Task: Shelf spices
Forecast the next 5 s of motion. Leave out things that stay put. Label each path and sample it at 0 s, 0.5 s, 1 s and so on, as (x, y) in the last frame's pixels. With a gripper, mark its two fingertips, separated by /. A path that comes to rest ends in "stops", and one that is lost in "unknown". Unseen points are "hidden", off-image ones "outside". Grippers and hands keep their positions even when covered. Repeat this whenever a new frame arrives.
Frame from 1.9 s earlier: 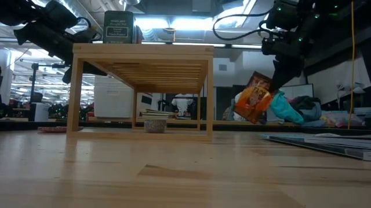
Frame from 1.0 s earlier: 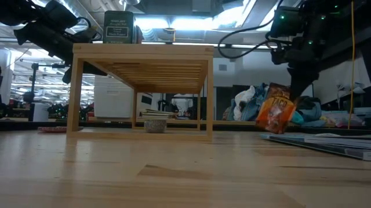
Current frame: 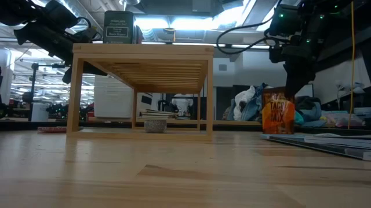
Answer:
robot's left gripper: (107, 74)/(107, 74) (107, 74)/(107, 74) (107, 74)/(107, 74) (107, 74)/(107, 74) (107, 74)/(107, 74) (106, 76)/(106, 76) (116, 53)/(116, 53) (129, 64)/(129, 64) (134, 66)/(134, 66) (132, 70)/(132, 70) (130, 73)/(130, 73)
robot's right gripper: (284, 96)/(286, 97) (276, 78)/(278, 80) (238, 42)/(240, 44) (204, 43)/(207, 47) (181, 41)/(183, 46) (178, 41)/(180, 46) (178, 44)/(180, 50) (177, 44)/(179, 50) (175, 49)/(178, 55) (164, 41)/(166, 47) (157, 54)/(160, 60)

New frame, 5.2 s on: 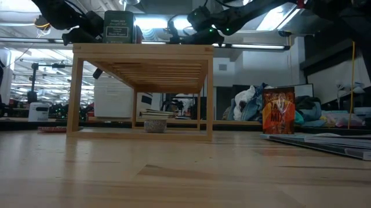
wooden slatted shelf: (143, 88) (143, 88) (143, 88) (143, 88) (143, 88) (143, 88) (149, 87) (159, 86) stops
green black pepper tin: (119, 29) (119, 29) (119, 29) (119, 29) (119, 29) (119, 29) (124, 28) (132, 25) stops
robot's left gripper: (130, 73)/(130, 73) (134, 71)/(134, 71) (135, 72)/(135, 72) (137, 69)/(137, 69) (133, 74)/(133, 74) (136, 82)/(136, 82) (142, 81)/(142, 81) stops
robot's right gripper: (157, 54)/(160, 61) (158, 57)/(161, 64) (154, 61)/(157, 68) (153, 60)/(156, 66) (153, 60)/(156, 66) (153, 60)/(156, 66) (153, 60)/(156, 67) (152, 56)/(155, 63) (157, 53)/(159, 59) (164, 60)/(164, 62) (171, 68)/(172, 70)

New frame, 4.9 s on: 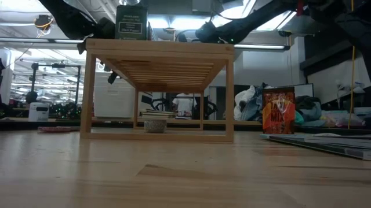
robot's left gripper: (143, 79)/(143, 79) (143, 78)/(143, 78) (143, 78)/(143, 78) (149, 74)/(149, 74) (153, 71)/(153, 71) (153, 74)/(153, 74) (149, 77)/(149, 77) (138, 76)/(138, 76) (135, 68)/(135, 68) (132, 72)/(133, 71) (132, 72)/(136, 67)
robot's right gripper: (170, 67)/(170, 69) (176, 70)/(176, 72) (182, 74)/(183, 76) (178, 73)/(178, 74) (176, 72)/(177, 74) (173, 71)/(174, 72) stops

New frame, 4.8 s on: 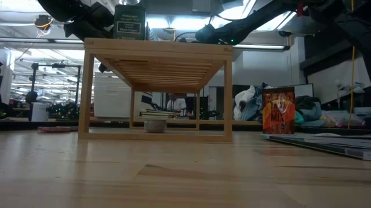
robot's left gripper: (132, 72)/(135, 69) (133, 71)/(136, 67) (127, 57)/(130, 52) (120, 71)/(124, 67) (123, 79)/(127, 75) (124, 77)/(128, 73) (126, 81)/(130, 76) (129, 78)/(131, 75) stops
robot's right gripper: (170, 70)/(171, 72) (170, 70)/(171, 72) (170, 70)/(171, 72) (170, 70)/(171, 72) (170, 70)/(171, 72) (170, 70)/(171, 72) (170, 70)/(171, 72) (170, 70)/(171, 72) (170, 69)/(171, 70) (165, 65)/(166, 67) (164, 52)/(165, 54)

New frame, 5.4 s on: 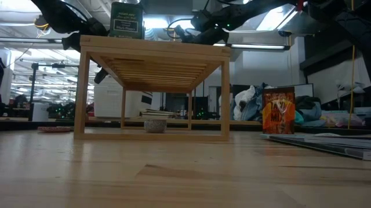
robot's left gripper: (130, 75)/(130, 75) (131, 74)/(131, 73) (135, 65)/(135, 65) (142, 63)/(142, 63) (148, 43)/(148, 43) (146, 42)/(147, 34) (128, 61)/(132, 54) (126, 71)/(130, 65) (125, 76)/(129, 69) (128, 83)/(133, 76) (131, 81)/(136, 74)

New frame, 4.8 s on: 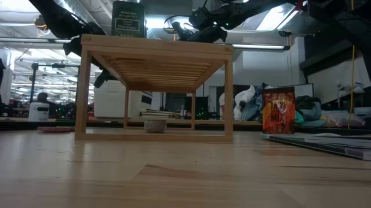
robot's left gripper: (130, 82)/(135, 74) (131, 80)/(136, 72) (132, 79)/(136, 72) (132, 75)/(136, 67) (133, 73)/(137, 64) (134, 72)/(137, 64) (139, 70)/(142, 61) (144, 67)/(146, 59) (140, 32)/(139, 23) (92, 27)/(91, 16) (89, 48)/(87, 37)
robot's right gripper: (165, 57)/(166, 59) (165, 57)/(166, 59) (165, 57)/(166, 59) (165, 56)/(165, 58) (160, 50)/(160, 52) (153, 64)/(154, 66) (153, 63)/(153, 65) (150, 56)/(151, 58) (146, 36)/(146, 38) (149, 21)/(149, 23) outside/(156, 2)

